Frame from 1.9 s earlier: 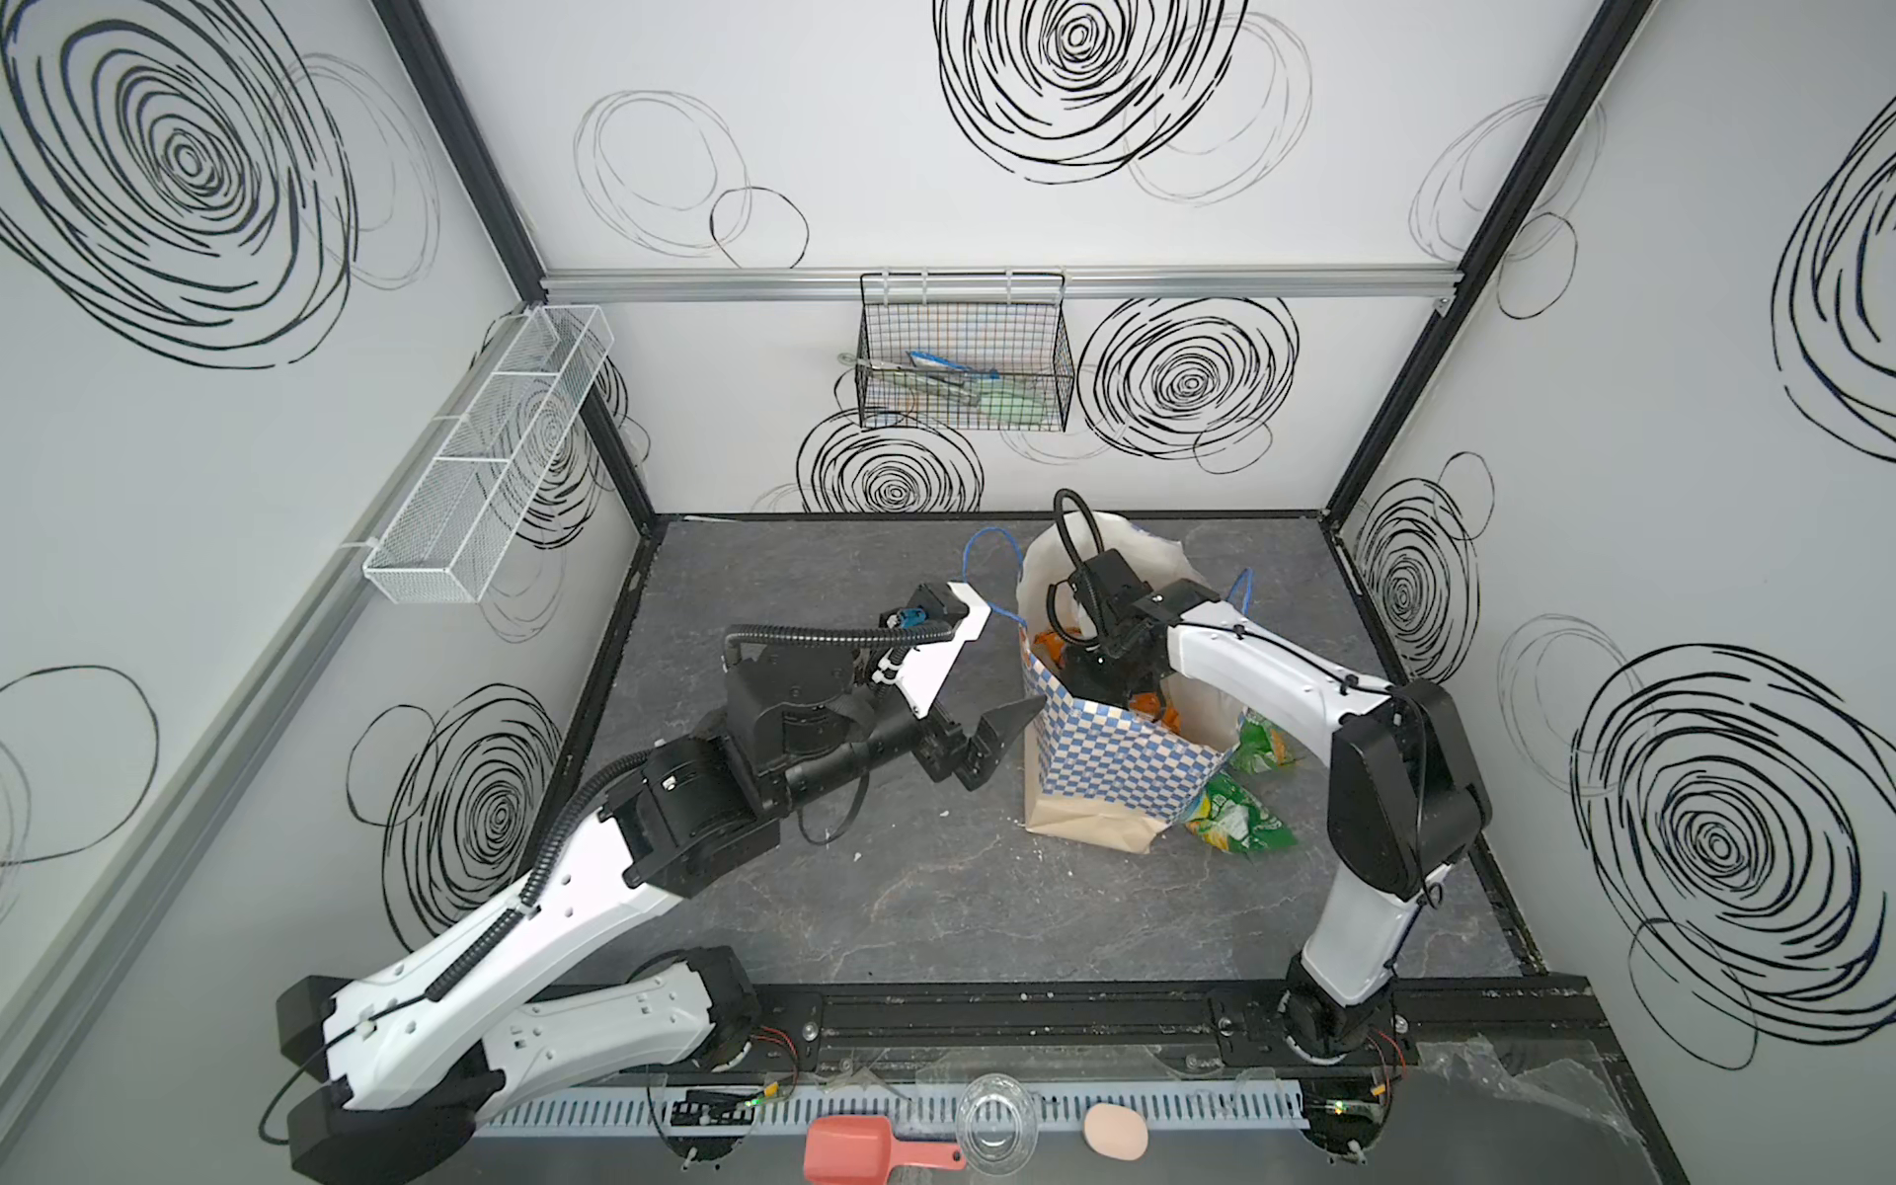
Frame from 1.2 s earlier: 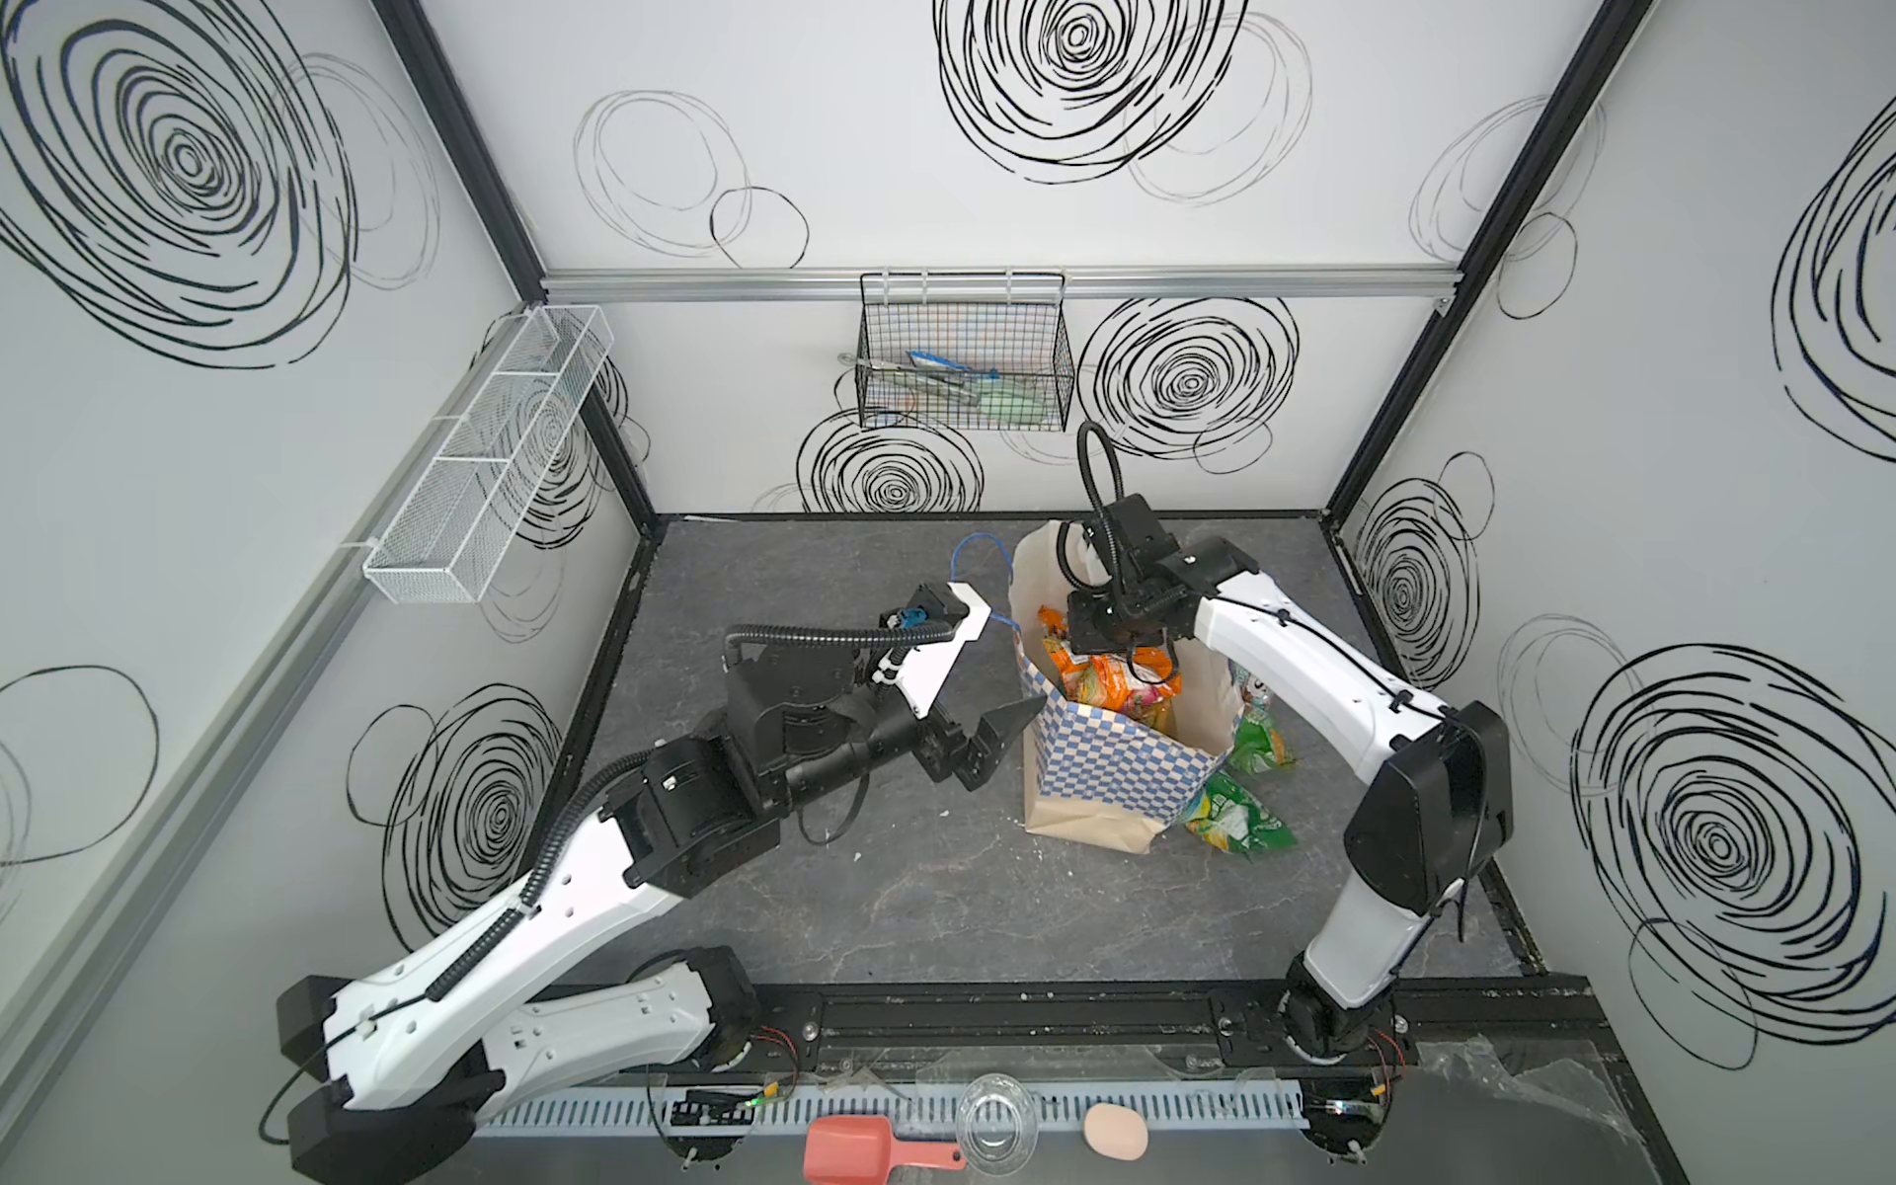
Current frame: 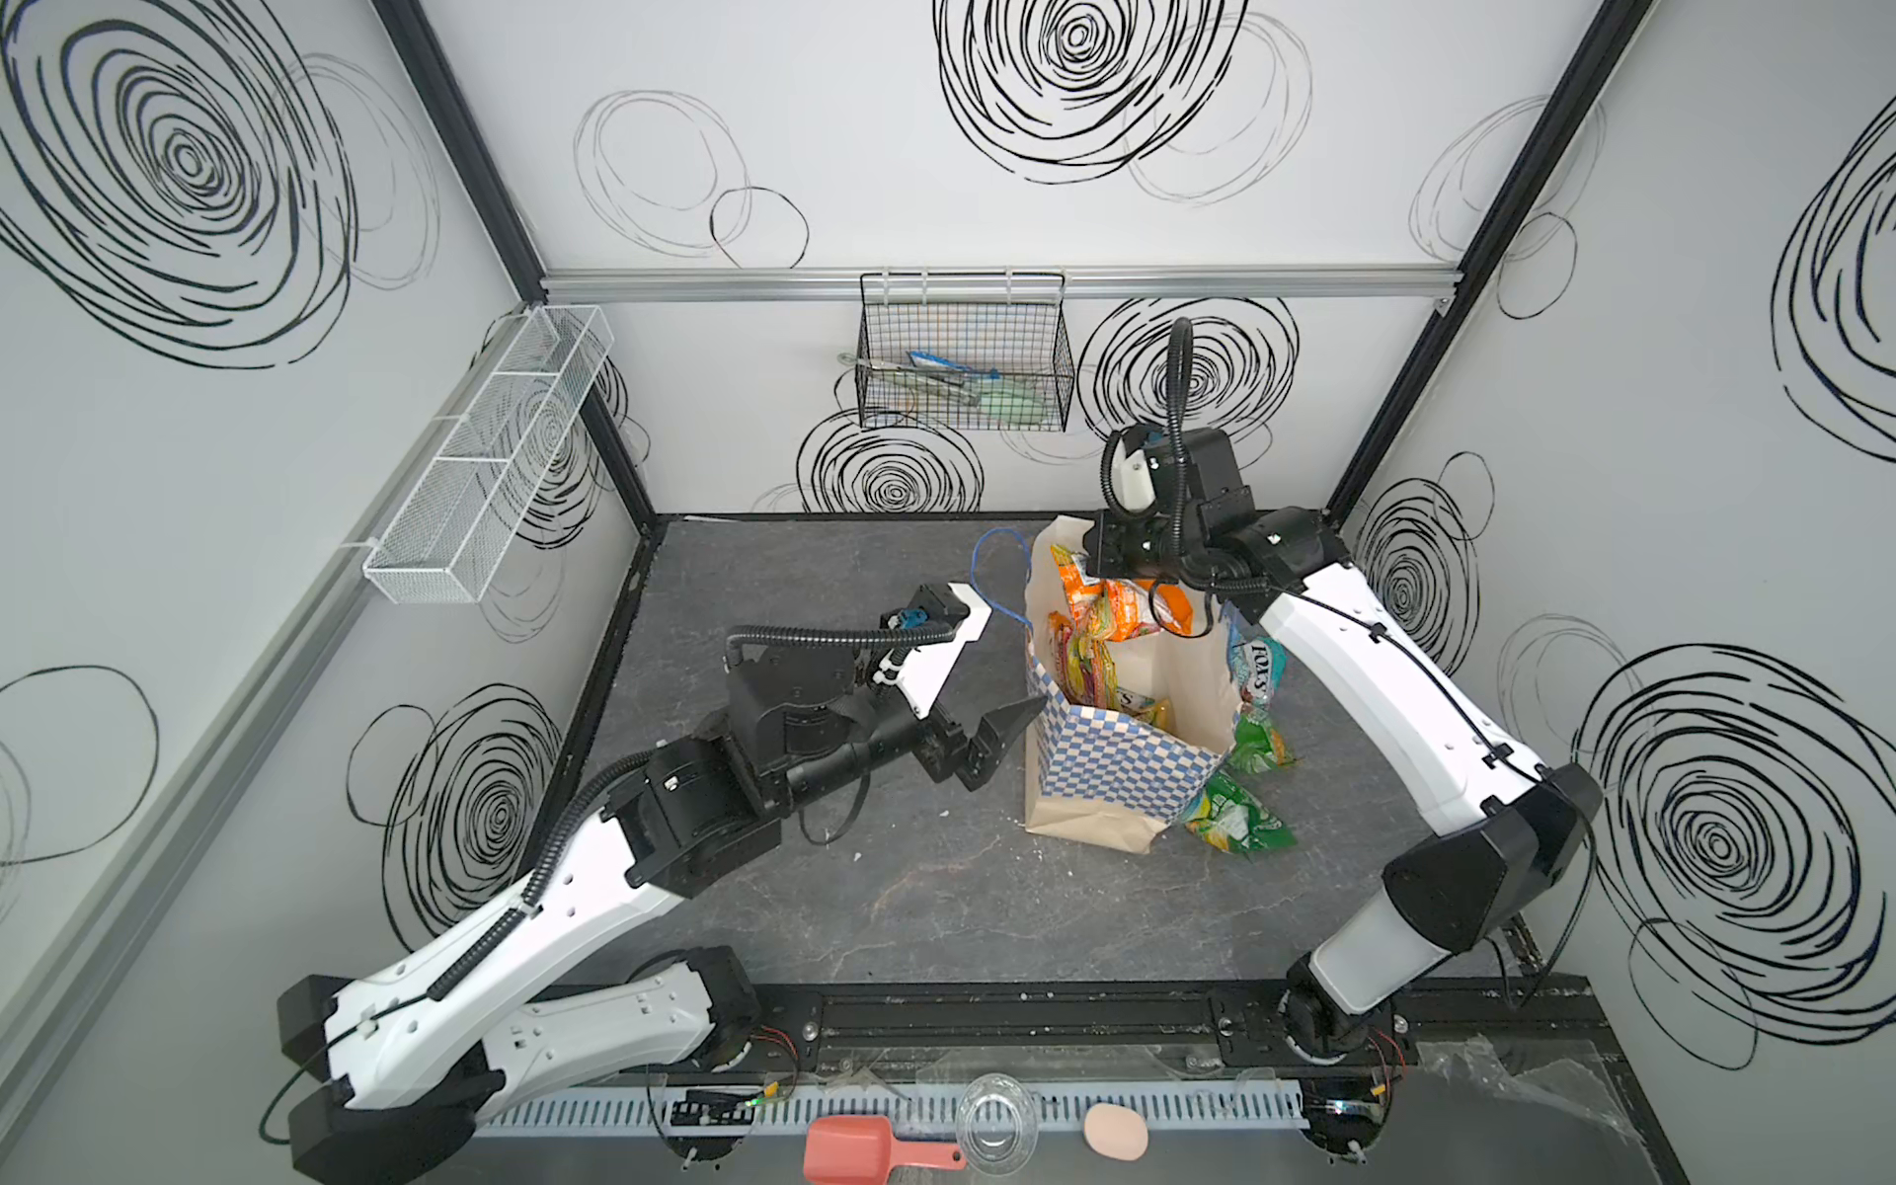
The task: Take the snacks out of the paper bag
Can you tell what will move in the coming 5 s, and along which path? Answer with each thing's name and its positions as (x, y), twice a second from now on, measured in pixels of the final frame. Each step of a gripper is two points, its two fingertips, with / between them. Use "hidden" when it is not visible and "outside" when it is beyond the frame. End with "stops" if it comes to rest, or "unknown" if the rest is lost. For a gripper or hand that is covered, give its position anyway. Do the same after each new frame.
orange chip packet: (1123, 601) (1228, 527) (1333, 453) (1344, 607) (1349, 710) (1324, 742) (1312, 755) stops
robot's left gripper: (978, 627)/(1043, 699) (978, 627)/(1043, 699) (981, 628)/(1045, 702) (1012, 621)/(1075, 693) (1015, 633)/(1079, 702) (1018, 633)/(1085, 700) (1020, 623)/(1094, 682) (1042, 555)/(1120, 585) (1115, 536)/(1192, 553) (1113, 602)/(1181, 620) (1092, 678)/(1151, 698)
robot's right gripper: (1089, 539)/(1091, 539) (1121, 396)/(1123, 397) (1344, 371)/(1345, 372) (1387, 582)/(1388, 583) (1368, 669)/(1370, 670) (1314, 694)/(1327, 709) (1318, 613)/(1353, 650) (1284, 511)/(1332, 550) (1278, 540)/(1328, 564) (1261, 583)/(1313, 592) (1262, 629)/(1317, 632)

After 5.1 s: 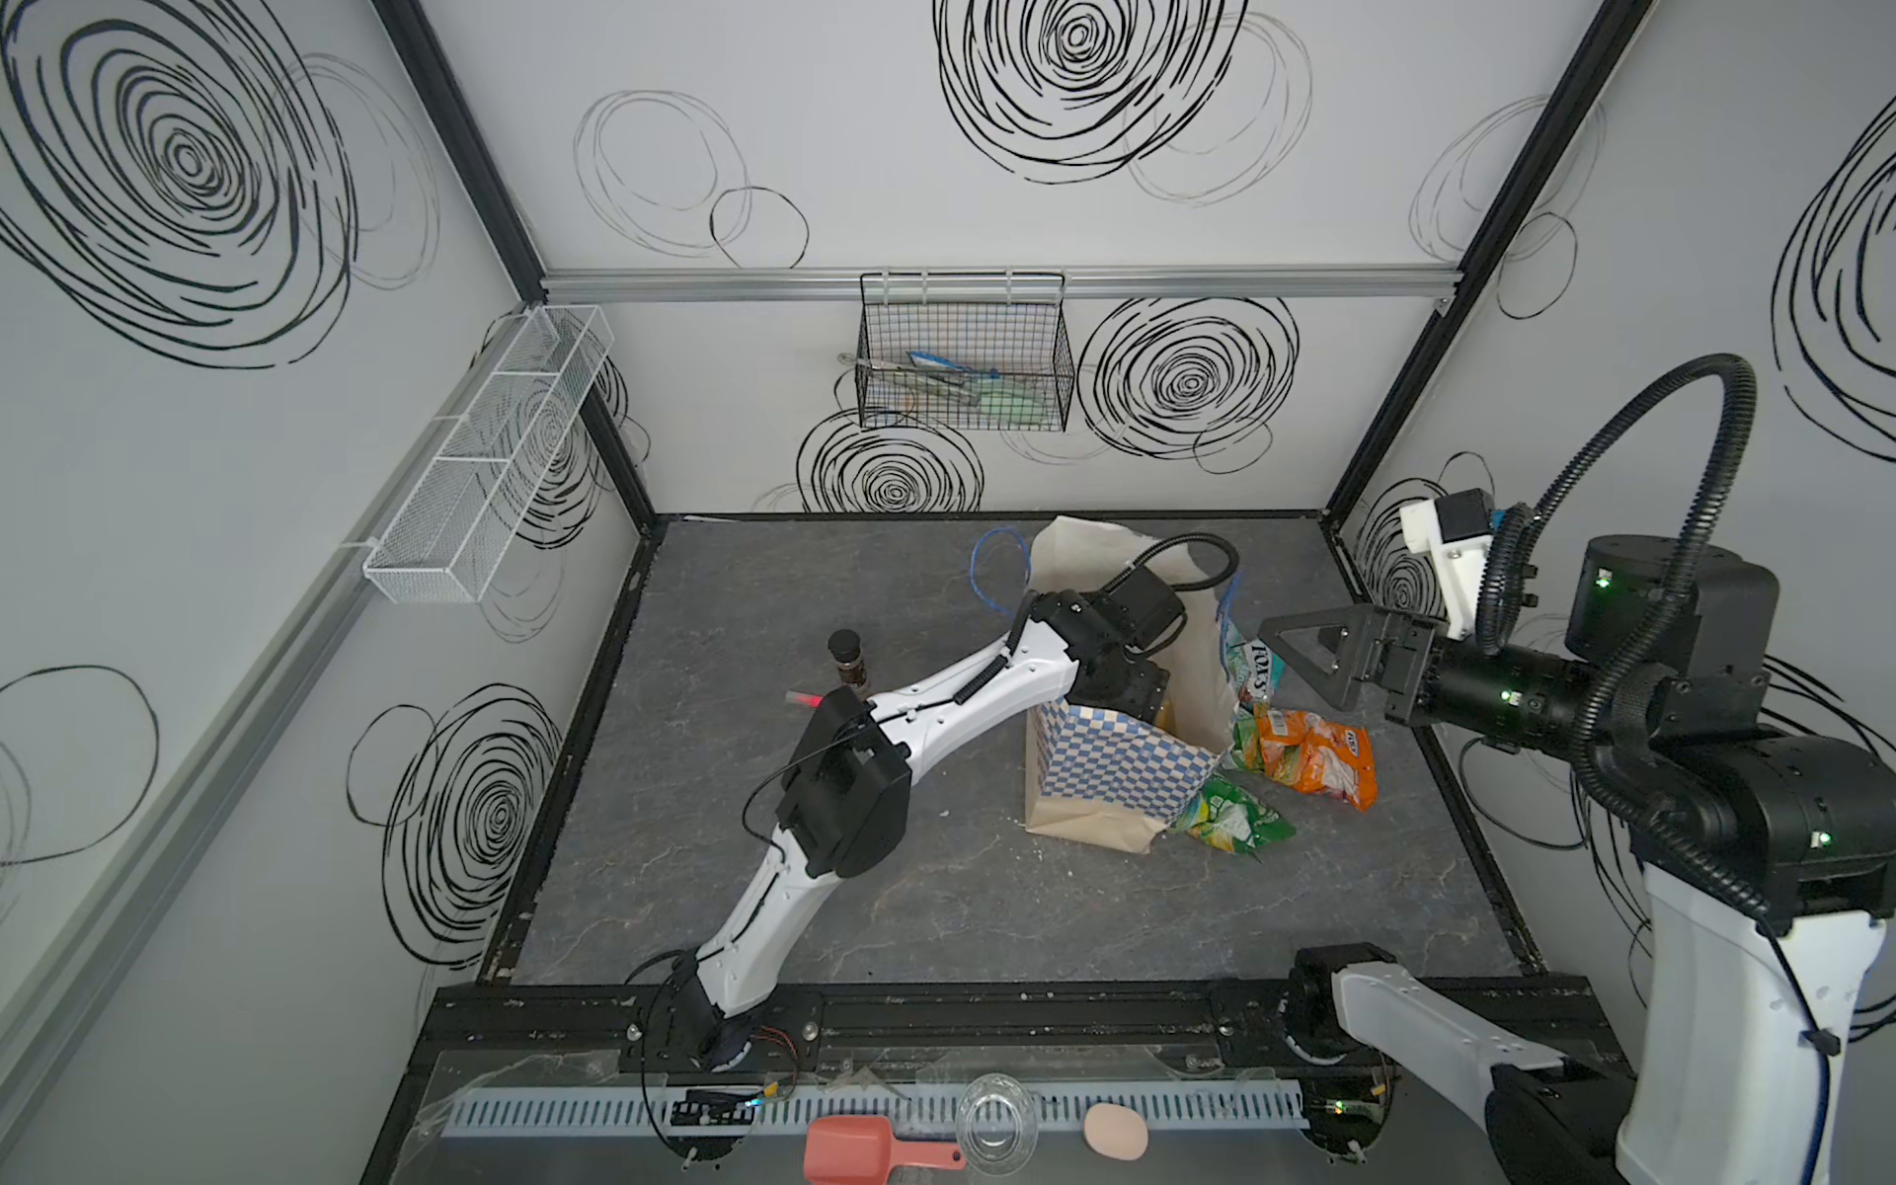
orange Fox's candy packet: hidden hidden hidden hidden hidden (1093, 675) (1091, 660) (1094, 633) (1098, 598) (1068, 553) (923, 676)
small orange snack packet: hidden hidden hidden hidden hidden hidden hidden (1060, 534) (1053, 492) (1002, 434) (849, 583)
robot's left gripper: (1088, 684)/(1147, 705) (1073, 707)/(1131, 731) (1083, 715)/(1124, 737) (1098, 715)/(1104, 718) (1088, 704)/(1095, 707) (1095, 655)/(1103, 658) (1104, 612)/(1112, 614) (1108, 582)/(1116, 584) (1120, 532)/(1128, 535) (1061, 443)/(1072, 445) (851, 581)/(861, 581)
robot's right gripper: (1263, 630)/(1319, 632) (1260, 636)/(1317, 641) (1260, 642)/(1320, 647) (1258, 644)/(1319, 651) (1257, 645)/(1317, 655) (1251, 643)/(1310, 655) (1249, 642)/(1309, 655) (1250, 641)/(1309, 654) (1261, 620)/(1319, 631) (1267, 587)/(1320, 594) (1205, 596)/(1240, 586)

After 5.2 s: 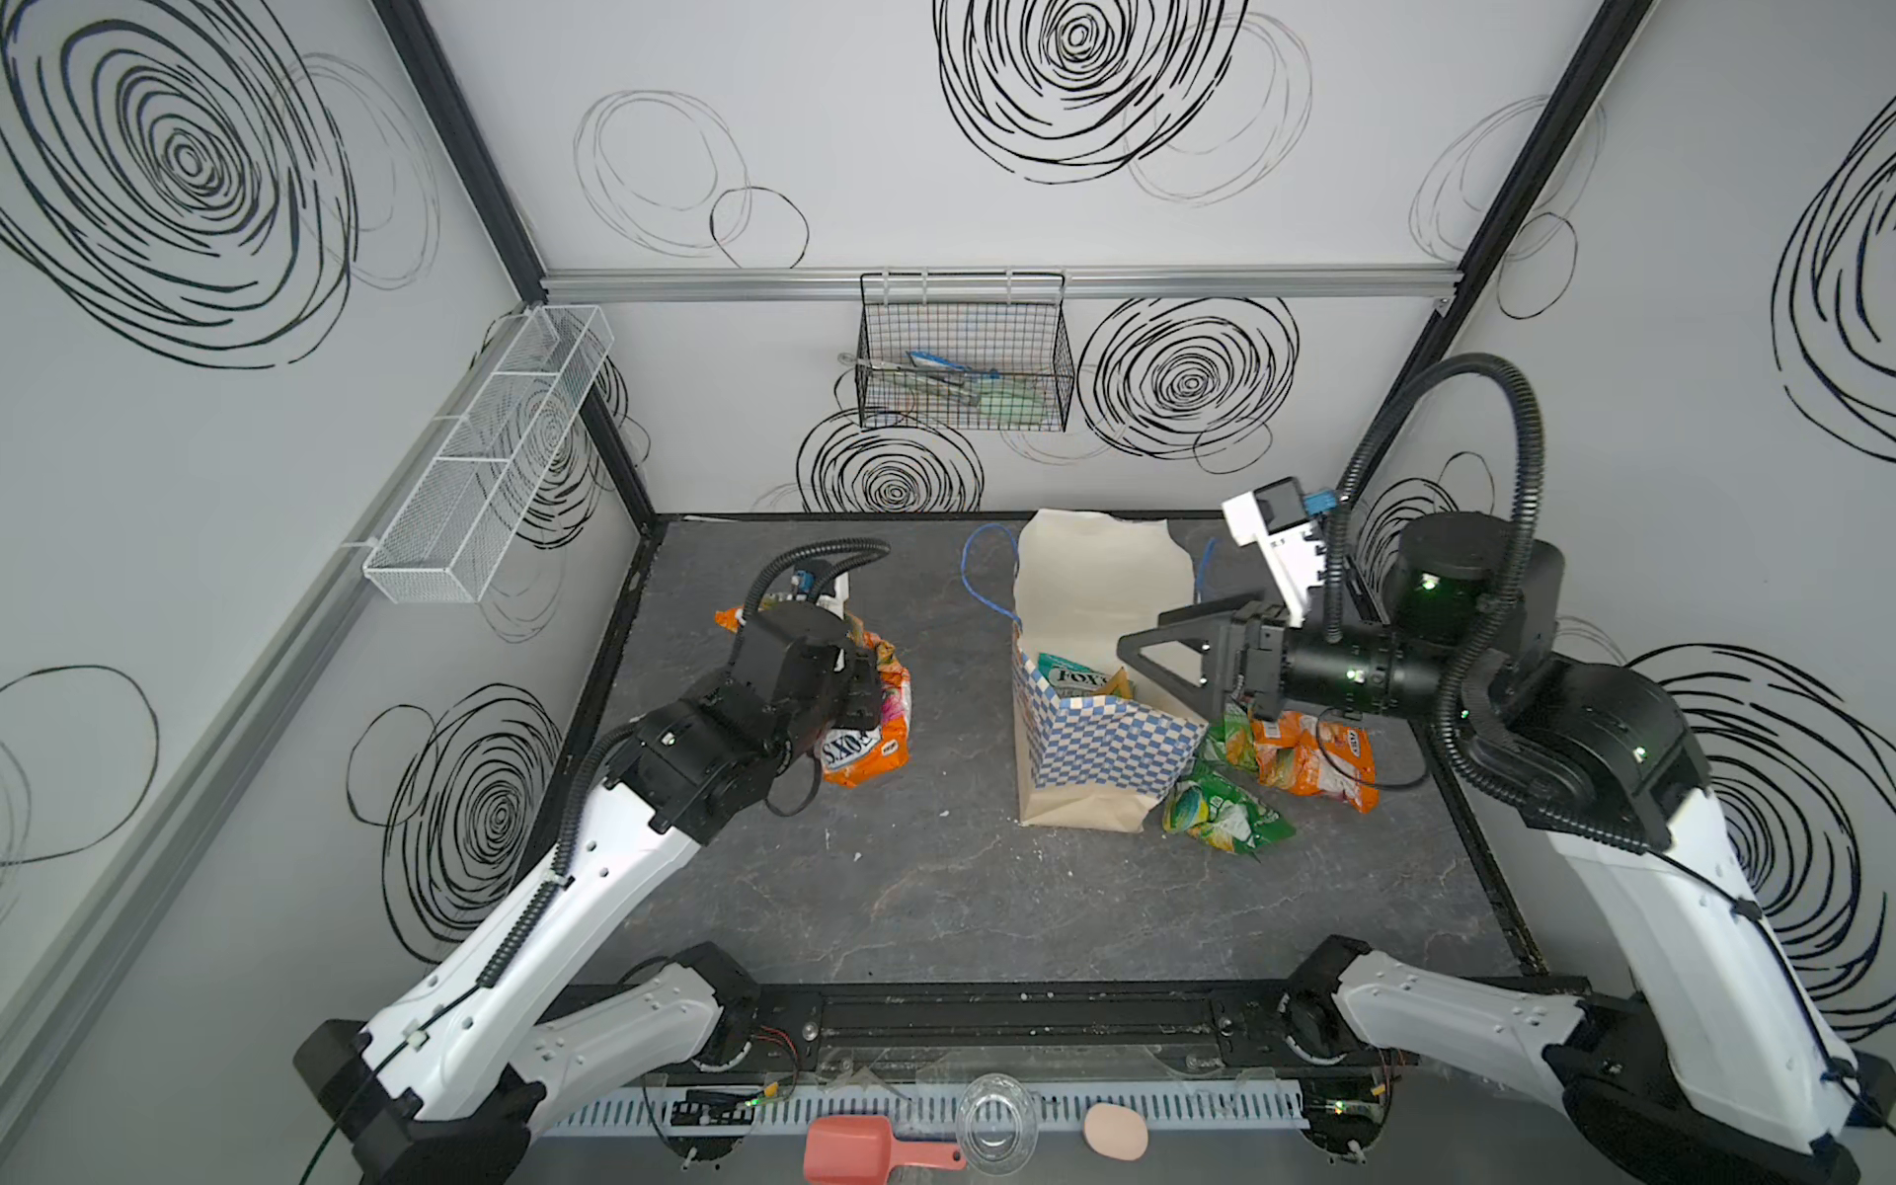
orange Fox's candy packet: (865, 726) (891, 780) (927, 804) (966, 820) stops
small orange snack packet: (788, 643) (823, 706) (870, 731) (921, 743) (935, 749) stops
robot's left gripper: (858, 659)/(867, 659) (884, 734)/(892, 734) (930, 749)/(938, 750) (959, 764)/(977, 767) (959, 711)/(989, 715) (957, 545)/(994, 545) (1076, 536)/(1133, 547) (1106, 596)/(1159, 614) (1102, 661)/(1149, 681) (1078, 714)/(1122, 737) (1052, 735)/(1099, 765)
robot's right gripper: (1118, 651)/(1156, 625) (968, 816)/(1028, 751) (1010, 821)/(1077, 766) (1035, 814)/(1103, 766) (1053, 792)/(1124, 750) (1100, 691)/(1173, 678) (1141, 699)/(1212, 693) (1180, 702)/(1251, 699) (1196, 704)/(1267, 703) stops

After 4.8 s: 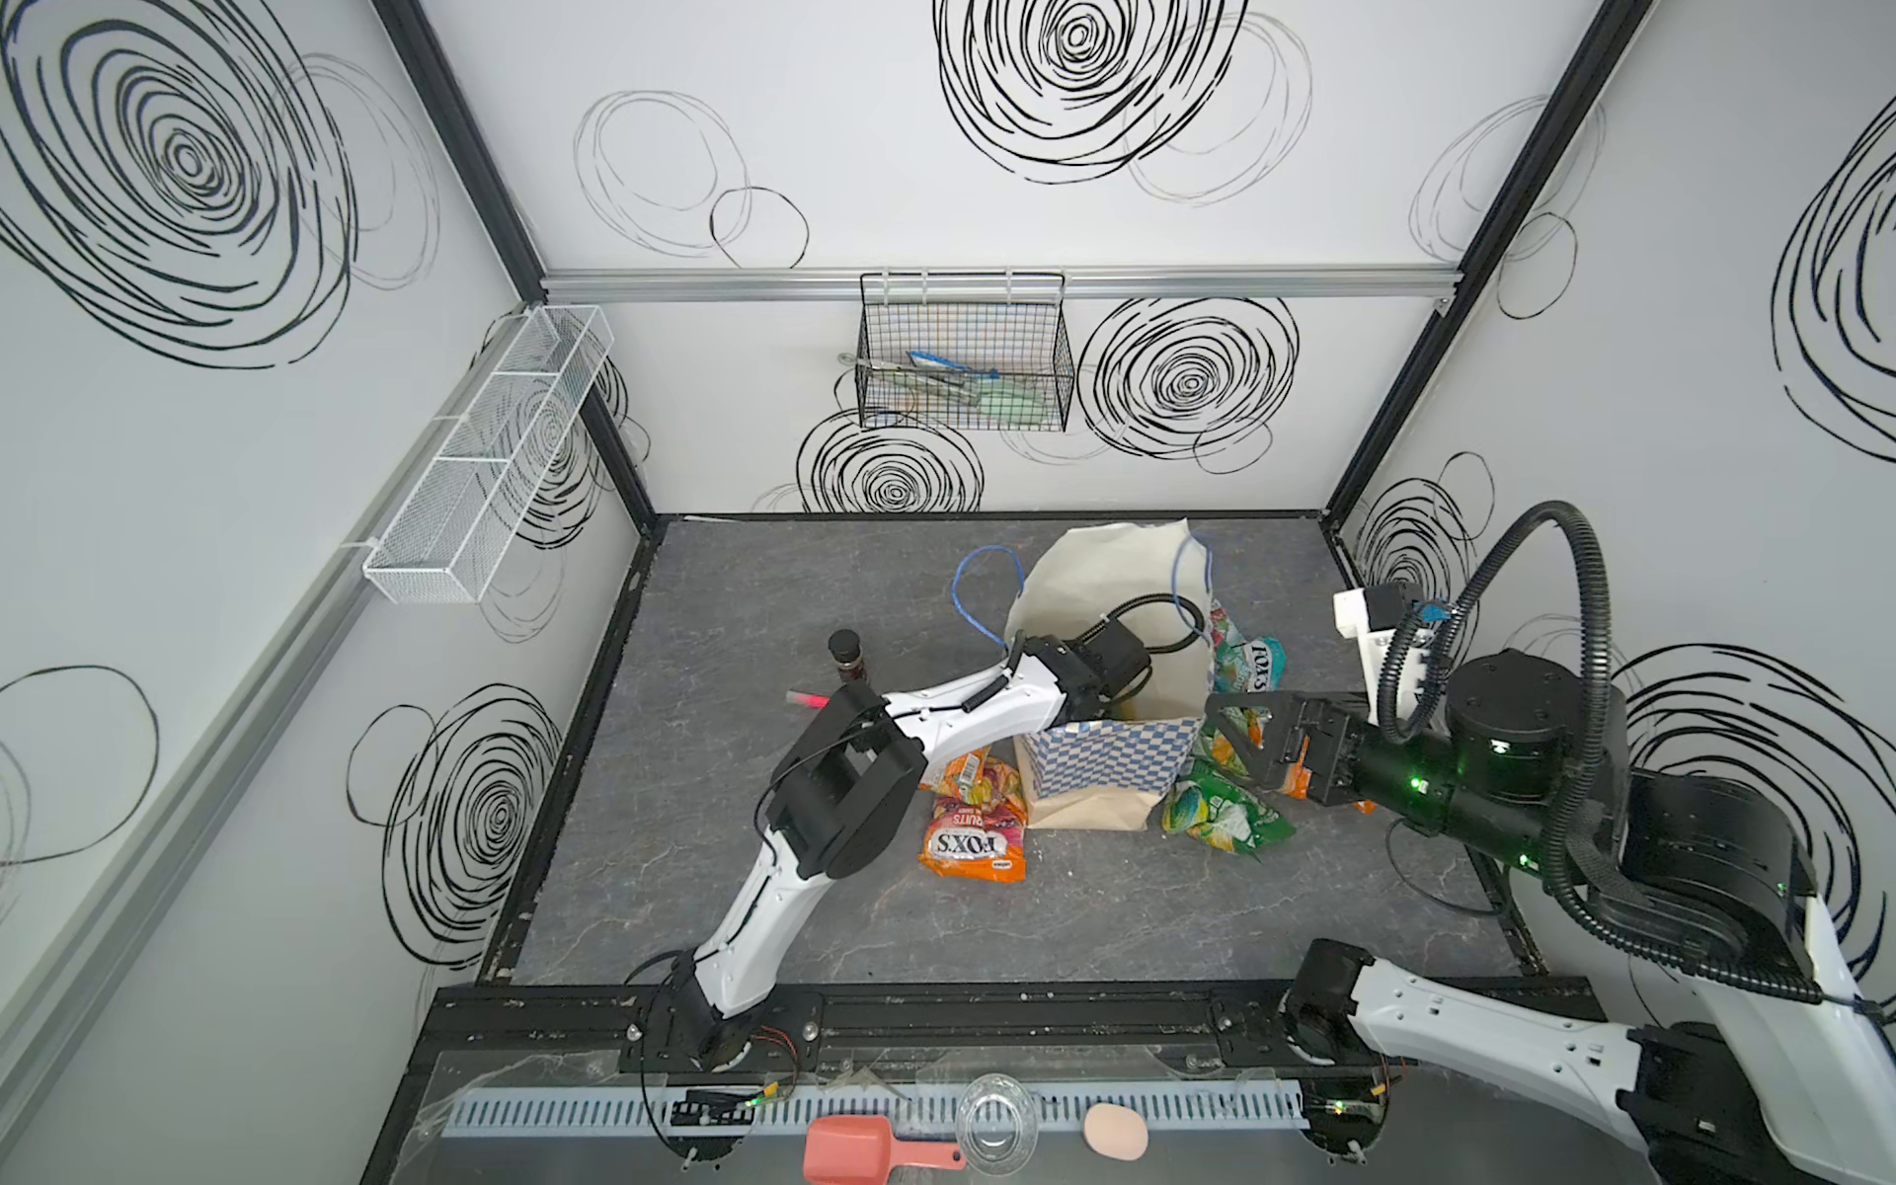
yellow snack packet: hidden hidden hidden (1114, 705) (1129, 684) (1132, 637) (1129, 605) (1127, 540) (1075, 500) (914, 606) (848, 720)
robot's left gripper: (1054, 733)/(1101, 762) (1056, 740)/(1095, 763) (1082, 749)/(1082, 749) (1082, 736)/(1082, 736) (1085, 700)/(1085, 700) (1103, 626)/(1103, 626) (1093, 603)/(1093, 603) (1090, 535)/(1090, 535) (1034, 486)/(1034, 486) (832, 588)/(832, 588) (810, 743)/(810, 743)
robot's right gripper: (1207, 700)/(1277, 699) (1207, 702)/(1277, 700) (1205, 703)/(1275, 701) (1197, 705)/(1267, 703) (1183, 718)/(1253, 714) (1179, 722)/(1249, 717) (1177, 722)/(1247, 717) (1177, 721)/(1247, 717) (1165, 714)/(1234, 709) (1127, 721)/(1196, 712) (1045, 765)/(1113, 737)

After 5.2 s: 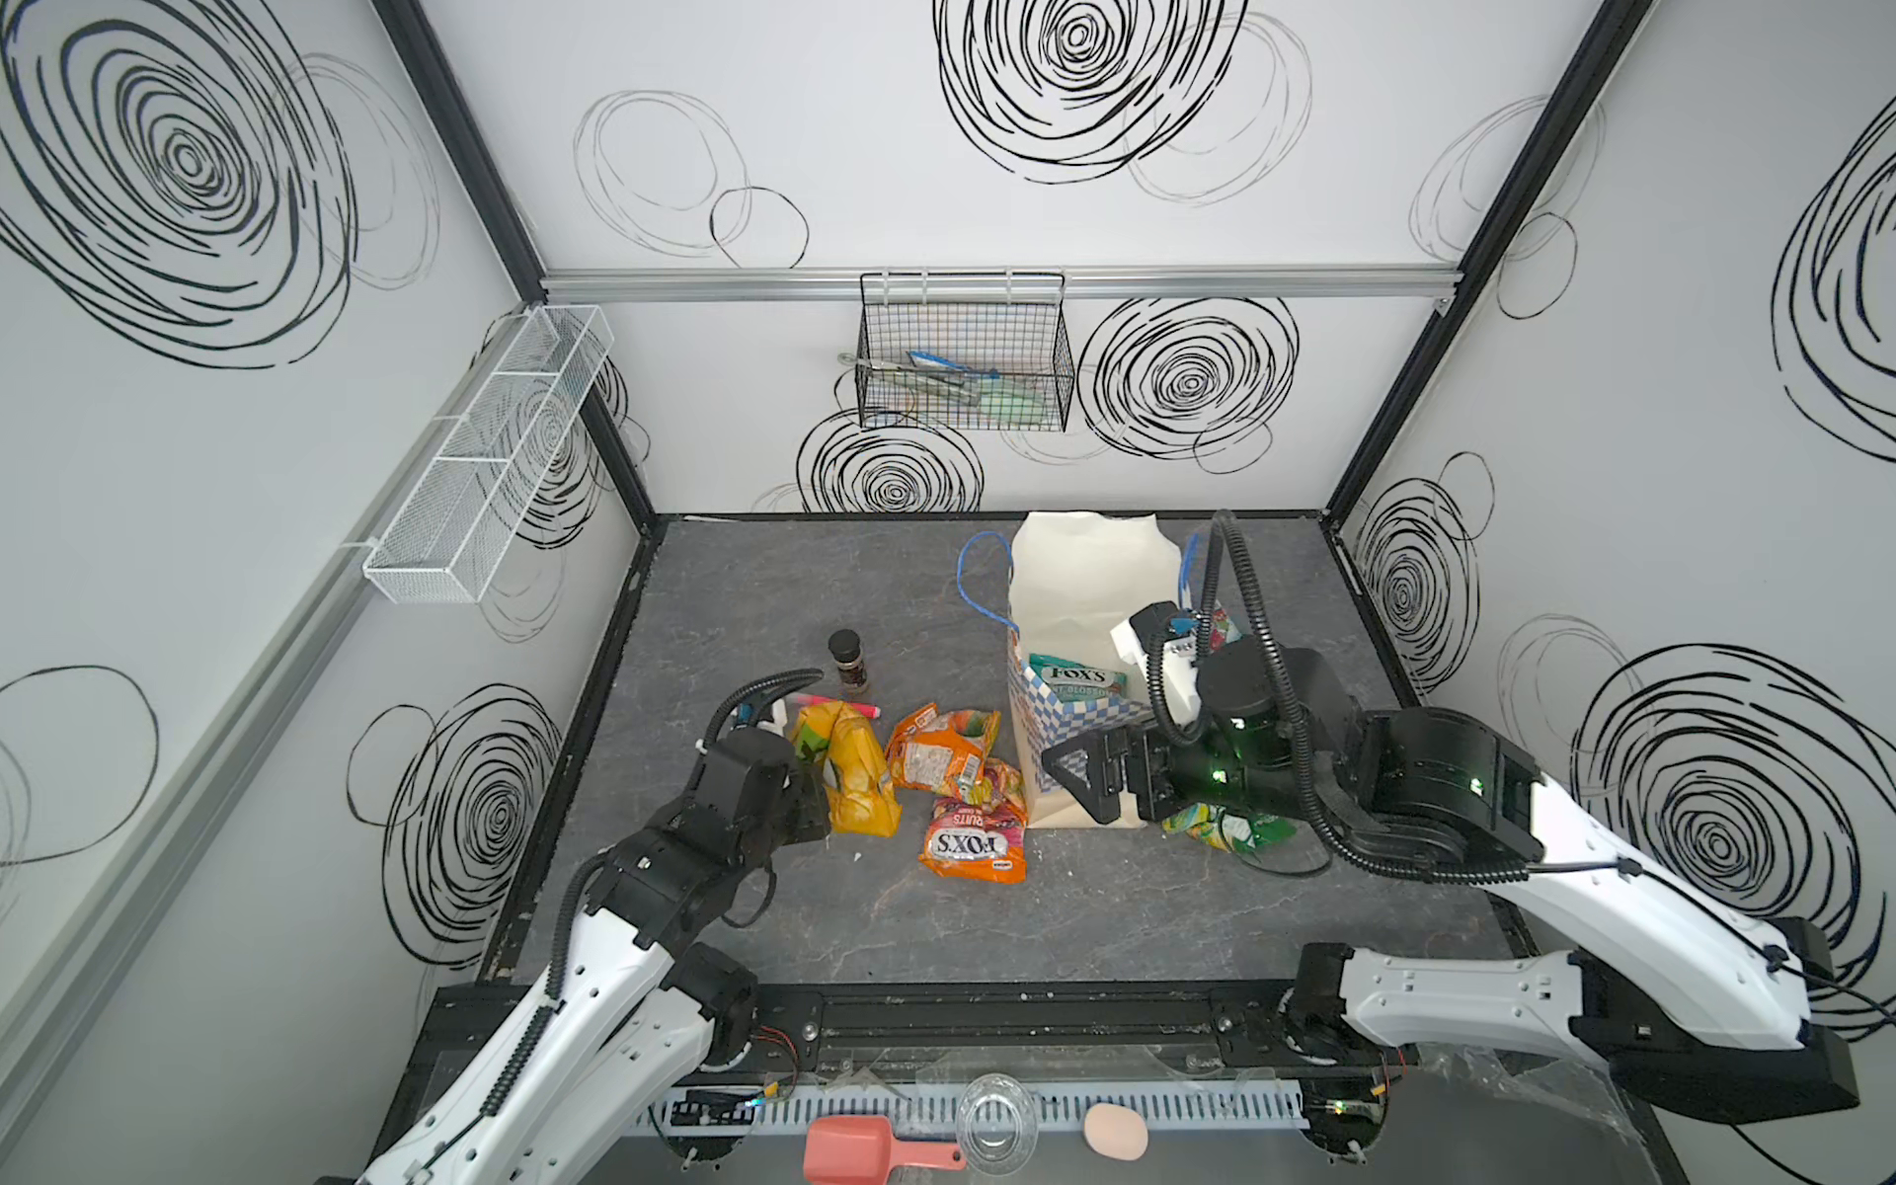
yellow snack packet: (847, 767) (859, 798) stops
robot's left gripper: (815, 783)/(815, 783) (839, 812)/(850, 809) (818, 796)/(868, 784) (815, 610)/(879, 597) (1039, 515)/(1120, 529) (1082, 594)/(1139, 622) (1101, 622)/(1145, 644) (1087, 663)/(1126, 681) (1067, 730)/(1108, 749) (1053, 751)/(1098, 770) (1046, 786)/(1093, 802)
robot's right gripper: (1048, 759)/(1116, 735) (1058, 758)/(1127, 737) (1064, 755)/(1133, 734) (1070, 749)/(1139, 726) (1121, 751)/(1188, 734) (1172, 745)/(1238, 736) (1181, 731)/(1250, 717) stops

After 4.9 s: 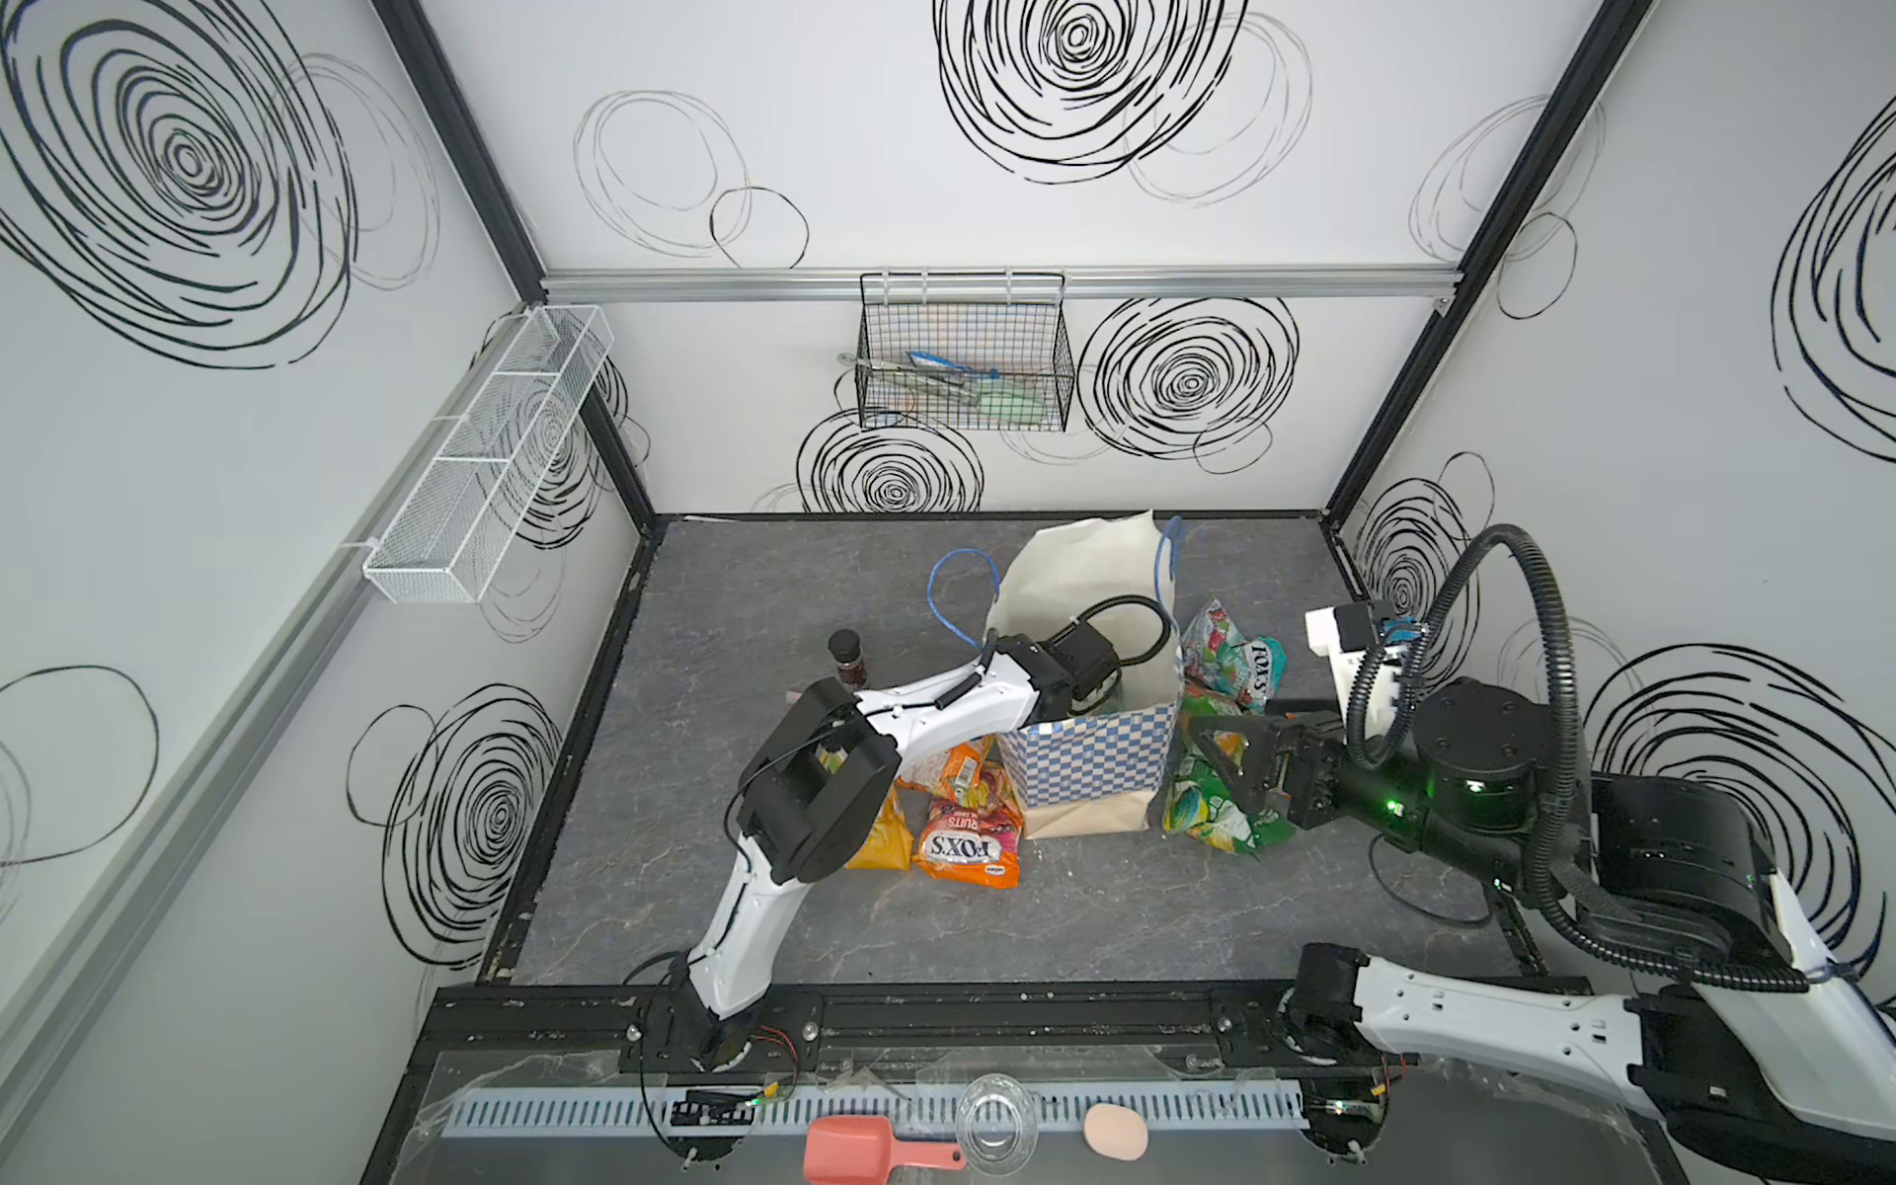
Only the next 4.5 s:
robot's left gripper: (1049, 778)/(1097, 794) (1056, 756)/(1103, 772) (1042, 782)/(1096, 805) (1046, 784)/(1085, 801) (1057, 782)/(1058, 782) (1064, 720)/(1064, 720) (1053, 679)/(1053, 679) (1023, 681)/(1023, 681) (1028, 708)/(1029, 708) (1036, 670)/(1036, 670)
robot's right gripper: (1187, 723)/(1260, 707) (1182, 724)/(1255, 707) (1187, 724)/(1260, 708) (1187, 724)/(1260, 708) (1185, 724)/(1258, 708) (1185, 724)/(1258, 708) (1185, 724)/(1258, 708) (1184, 719)/(1260, 708) (1162, 577)/(1226, 598) (1159, 615)/(1215, 631)

